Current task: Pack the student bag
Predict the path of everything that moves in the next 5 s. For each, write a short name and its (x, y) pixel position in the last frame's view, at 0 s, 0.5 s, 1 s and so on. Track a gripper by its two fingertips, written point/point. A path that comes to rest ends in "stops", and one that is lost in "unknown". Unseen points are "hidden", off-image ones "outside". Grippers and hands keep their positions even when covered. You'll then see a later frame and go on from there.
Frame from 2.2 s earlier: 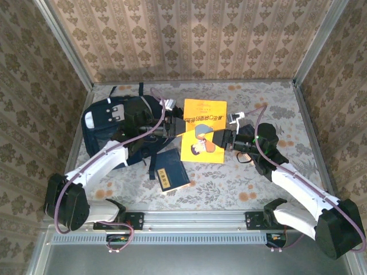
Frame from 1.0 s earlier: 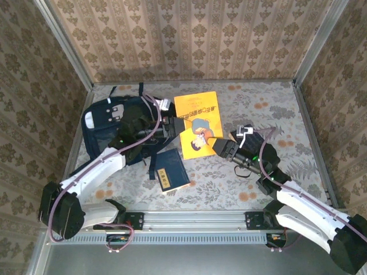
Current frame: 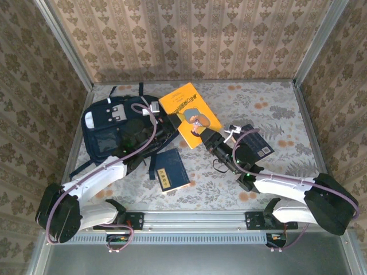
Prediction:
navy backpack: (130, 129) (130, 129) (130, 129) (132, 129) (135, 129) (137, 128) (161, 120) (165, 123) (168, 126) stops
yellow picture book: (190, 116) (192, 116) (218, 125) (222, 132) (226, 140) (229, 147) (225, 138) (211, 138) (196, 138) (182, 131) (175, 129)
blue book with yellow title label: (171, 171) (171, 171) (171, 171) (171, 171) (171, 171) (171, 171) (176, 172) (177, 175) (177, 178) stops
robot's left gripper: (183, 118)/(184, 117) (183, 119)/(184, 117) (161, 117)/(169, 112) (148, 115)/(158, 111) (153, 113)/(159, 111) (163, 107)/(163, 107) (167, 95)/(167, 95) (165, 100)/(165, 100) (160, 96)/(160, 96) (162, 98)/(162, 98) (163, 97)/(163, 97)
robot's right gripper: (199, 128)/(200, 131) (201, 126)/(201, 127) (223, 134)/(224, 136) (233, 147)/(235, 148) (237, 151)/(239, 152) (233, 153)/(235, 155) (230, 146)/(232, 146) (217, 147)/(219, 147) (206, 144)/(208, 144) (191, 131)/(192, 133) (177, 132)/(179, 134)

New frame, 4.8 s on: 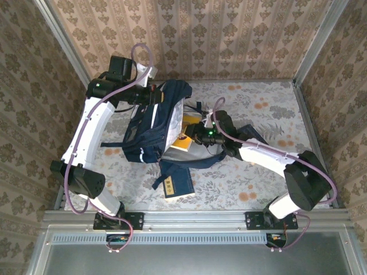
navy backpack: (171, 128) (169, 127) (168, 126) (165, 122) (157, 120) (153, 120) stops
robot's left gripper: (163, 97)/(163, 97) (165, 97)/(165, 97) (163, 96)/(163, 96) (155, 93)/(155, 93) (150, 86)/(150, 86) (155, 93)/(158, 91) (151, 113)/(158, 110) (156, 163)/(164, 161) (160, 173)/(167, 171) (161, 175)/(166, 174) (161, 175)/(165, 174)
robot's right gripper: (183, 132)/(185, 133) (162, 130)/(164, 132) (148, 125)/(155, 129) (160, 120)/(171, 124) (182, 123)/(193, 127) (194, 134)/(206, 136) (193, 146)/(205, 146) (184, 162)/(195, 162) (182, 170)/(192, 170) (179, 169)/(189, 170) (179, 169)/(188, 172)

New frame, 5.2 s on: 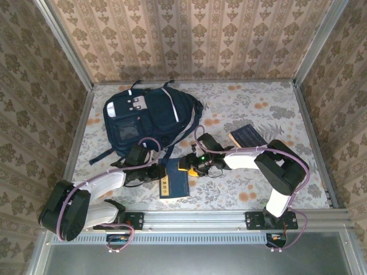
blue book with yellow title label: (174, 179) (173, 179) (174, 176) (177, 170) (181, 165) (181, 155) (181, 150) (184, 150) (186, 151) (183, 137) (180, 126)
robot's left gripper: (161, 175)/(165, 174) (160, 175)/(165, 174) (161, 175)/(163, 174) (167, 175)/(168, 175) (160, 172)/(169, 171) (163, 155)/(172, 154) (172, 149)/(176, 150) (175, 149)/(176, 150) (178, 150)/(178, 150) (178, 140)/(178, 140) (173, 129)/(173, 129)
robot's right gripper: (178, 169)/(187, 173) (178, 167)/(185, 173) (178, 167)/(185, 173) (177, 173)/(181, 175) (184, 163)/(185, 164) (184, 150)/(185, 150) (185, 146)/(186, 146) (189, 144)/(189, 144) (190, 145)/(190, 145) (194, 141)/(197, 143) (192, 140)/(193, 140)

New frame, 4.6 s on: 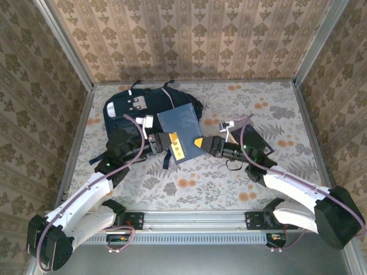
navy backpack: (150, 120) (150, 120) (150, 120) (150, 120) (150, 120) (150, 120) (150, 120) (151, 121) (159, 122) (170, 123) (172, 129)
blue book with yellow title label: (182, 133) (179, 124) (175, 120) (178, 122) (220, 128) (220, 135) (219, 137) (221, 138) (227, 139) (235, 131) (212, 136)
robot's left gripper: (176, 136)/(176, 136) (172, 128)/(173, 128) (169, 124)/(169, 124) (171, 126)/(172, 126) (163, 121)/(170, 116) (162, 108)/(170, 102) (168, 100)/(173, 96) (176, 101)/(179, 99) (186, 107)/(186, 107) (184, 102)/(184, 102) (184, 108)/(184, 108)
robot's right gripper: (195, 142)/(198, 144) (190, 140)/(191, 140) (187, 134)/(188, 135) (186, 133)/(186, 133) (222, 138)/(223, 139) (224, 146)/(225, 146) (223, 148)/(224, 148) (224, 149)/(225, 149) (230, 149)/(231, 149) (236, 140)/(238, 140) (214, 141)/(215, 142)

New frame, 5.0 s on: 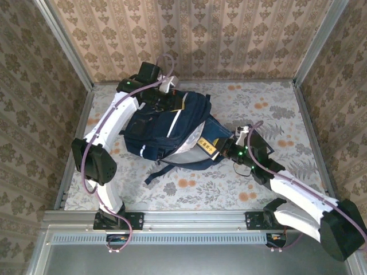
blue book with yellow title label: (212, 136) (209, 134) (205, 131) (201, 133) (196, 138) (190, 135) (179, 130) (163, 128) (156, 123) stops
robot's left gripper: (184, 108)/(184, 108) (184, 120)/(191, 120) (192, 129)/(200, 132) (195, 132)/(195, 132) (171, 109)/(171, 109) (165, 110)/(165, 110) (166, 110)/(166, 110) (168, 110)/(168, 110) (170, 107)/(170, 107) (163, 104)/(164, 104) (163, 108)/(163, 108)
robot's right gripper: (214, 141)/(215, 142) (206, 134)/(207, 135) (205, 134)/(205, 135) (205, 134)/(205, 135) (200, 142)/(201, 143) (196, 142)/(197, 143) (187, 136)/(188, 136) (168, 133)/(169, 134) (152, 119)/(156, 123) (163, 122)/(174, 129) (181, 129)/(192, 132)

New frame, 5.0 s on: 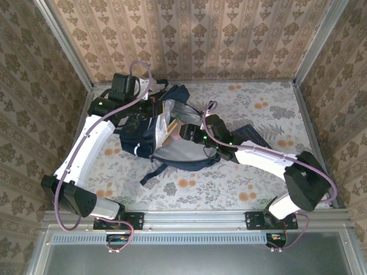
navy backpack: (169, 128) (171, 132) (150, 119) stops
dark navy book with barcode: (252, 144) (252, 144) (252, 144) (247, 150) (243, 156) (239, 162) (239, 162) (230, 160) (225, 160) (221, 159) (222, 159)
robot's left gripper: (163, 108)/(163, 108) (188, 134)/(188, 134) (168, 130)/(176, 126) (173, 126)/(183, 125) (176, 131)/(186, 131) (189, 147)/(199, 148) (196, 151)/(207, 153) (196, 151)/(207, 153) (196, 158)/(207, 159) (201, 159)/(209, 159) (207, 158)/(214, 158)
robot's right gripper: (181, 129)/(192, 131) (227, 128)/(239, 134) (251, 139)/(262, 148) (241, 146)/(251, 155) (218, 155)/(228, 164) (249, 151)/(260, 163) (249, 154)/(259, 164) (234, 148)/(244, 156) (224, 146)/(233, 154) (231, 148)/(239, 153) (228, 156)/(235, 161)

